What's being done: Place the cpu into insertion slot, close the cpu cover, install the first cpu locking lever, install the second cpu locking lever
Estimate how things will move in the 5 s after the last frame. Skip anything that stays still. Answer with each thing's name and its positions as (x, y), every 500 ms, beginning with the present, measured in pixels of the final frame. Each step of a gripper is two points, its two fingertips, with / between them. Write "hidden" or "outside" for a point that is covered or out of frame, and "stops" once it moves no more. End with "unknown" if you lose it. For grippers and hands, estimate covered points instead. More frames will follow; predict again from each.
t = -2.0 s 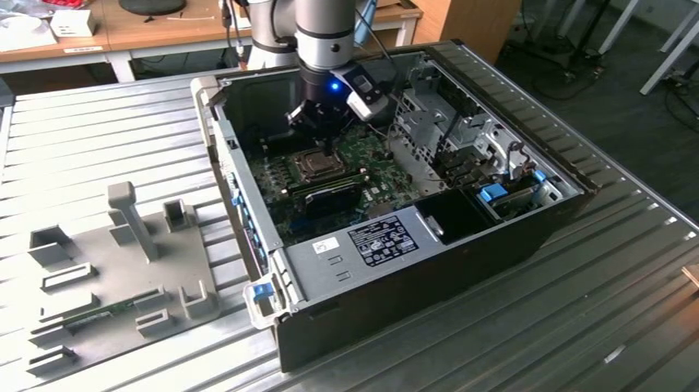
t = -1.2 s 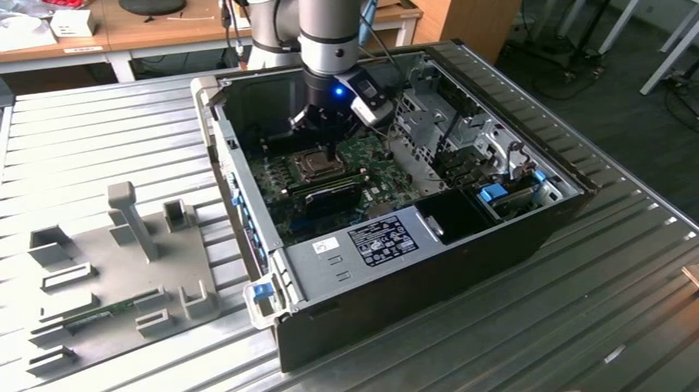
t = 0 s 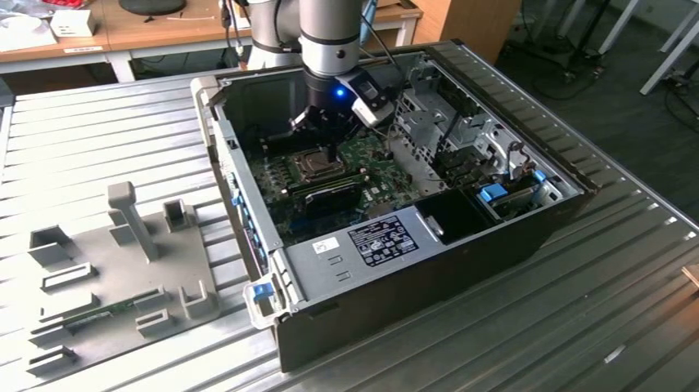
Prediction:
metal CPU socket cover: (332, 155) (330, 155) (328, 156) (325, 158) (322, 160) stops
gripper: (332, 156)/(331, 156) (331, 156)/(331, 157) (327, 158)/(327, 158) (322, 159)/(321, 159) (319, 161)/(318, 161) stops

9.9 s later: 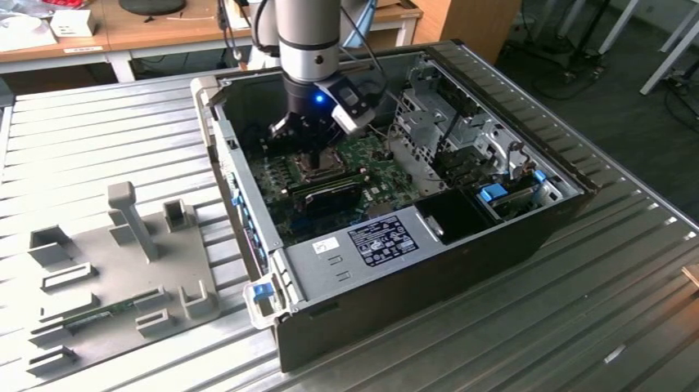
gripper: (316, 163)/(316, 163) (314, 166)/(314, 166) (313, 169)/(313, 169) (312, 171)/(312, 171) (312, 172)/(311, 172) stops

